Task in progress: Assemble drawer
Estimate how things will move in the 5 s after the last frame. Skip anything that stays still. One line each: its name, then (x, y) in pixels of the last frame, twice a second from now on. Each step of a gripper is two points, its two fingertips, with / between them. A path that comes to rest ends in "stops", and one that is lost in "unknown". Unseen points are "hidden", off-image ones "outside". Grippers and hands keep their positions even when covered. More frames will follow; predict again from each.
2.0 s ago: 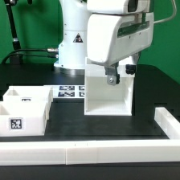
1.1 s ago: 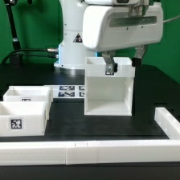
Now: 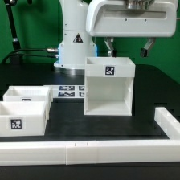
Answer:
white drawer housing: (109, 86) (109, 86) (109, 86) (110, 86) (109, 88) (110, 96) (118, 107) (117, 107) (121, 106) (127, 105) (134, 106)
gripper: (115, 57)/(141, 56) (116, 60)/(142, 60) (118, 68)/(144, 67) (130, 67)/(133, 67) (131, 67)/(132, 67) (130, 73)/(132, 73) (142, 85)/(144, 85) (146, 86)/(148, 86) (147, 87)/(149, 87) (151, 86)/(153, 86) (147, 89)/(148, 89)

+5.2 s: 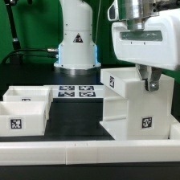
white drawer housing: (137, 106) (142, 107) (145, 110) (149, 111) stops
gripper: (149, 88)/(150, 89) (152, 90)/(153, 91) (157, 95)/(158, 96) (159, 96)/(160, 97) (155, 93)/(166, 100) (153, 79)/(176, 86) (137, 59)/(165, 59) (122, 62)/(156, 60) (91, 68)/(126, 63) (84, 69)/(118, 65) (47, 81)/(81, 79)

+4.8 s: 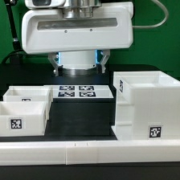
white drawer with knob: (21, 118) (21, 118) (21, 118) (21, 118) (21, 118) (21, 118) (21, 118) (23, 118) (25, 115) (34, 111) (43, 113)
gripper: (63, 75)/(96, 73) (43, 84)/(76, 83) (38, 90)/(70, 89) (36, 105)/(67, 104) (32, 113)/(62, 112) (31, 117)/(61, 116) (40, 117)/(53, 116) (46, 117)/(47, 117) (46, 116)/(48, 116) (54, 107)/(56, 107) (56, 109)/(57, 108)

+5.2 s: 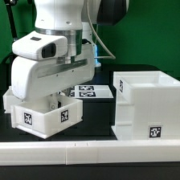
white drawer with knob: (47, 115) (53, 116) (61, 117) (73, 122) (76, 122) (84, 125) (92, 128) (101, 130) (105, 130) stops
gripper: (57, 109)/(58, 108) (54, 110)/(55, 109) (55, 110)/(55, 109) (64, 115)/(64, 114) (66, 115)/(66, 115) (76, 120)/(76, 119) (76, 121)/(75, 121) (86, 123)/(85, 122) (89, 124)/(89, 123) stops

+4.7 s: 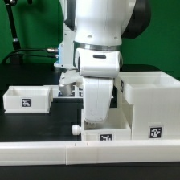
white drawer with knob: (105, 130) (105, 130) (105, 129) (103, 130) (104, 130) (104, 129) (101, 129) (102, 129) (105, 129) (103, 130) (104, 130)
gripper: (90, 125)/(90, 124) (89, 125)/(89, 124) (90, 125)/(90, 124) (90, 125)/(90, 124) (90, 124)/(90, 124) (90, 125)/(90, 124) (85, 125)/(85, 124) (89, 125)/(89, 124) (91, 125)/(90, 124) (87, 124)/(87, 123) (89, 124)/(89, 123)

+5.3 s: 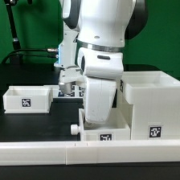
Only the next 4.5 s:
white drawer with knob: (104, 130) (111, 129) (111, 129) (111, 129) (111, 129) (111, 129) (111, 129) (111, 129) (111, 129) (117, 129)
gripper: (88, 124)/(88, 123) (93, 124)/(93, 123) (93, 124)/(92, 123) (94, 124)/(94, 123) (94, 120)/(93, 113) (72, 103)/(67, 90) (63, 106)/(58, 92) (55, 122)/(50, 105) (60, 125)/(57, 107) (78, 126)/(76, 107)

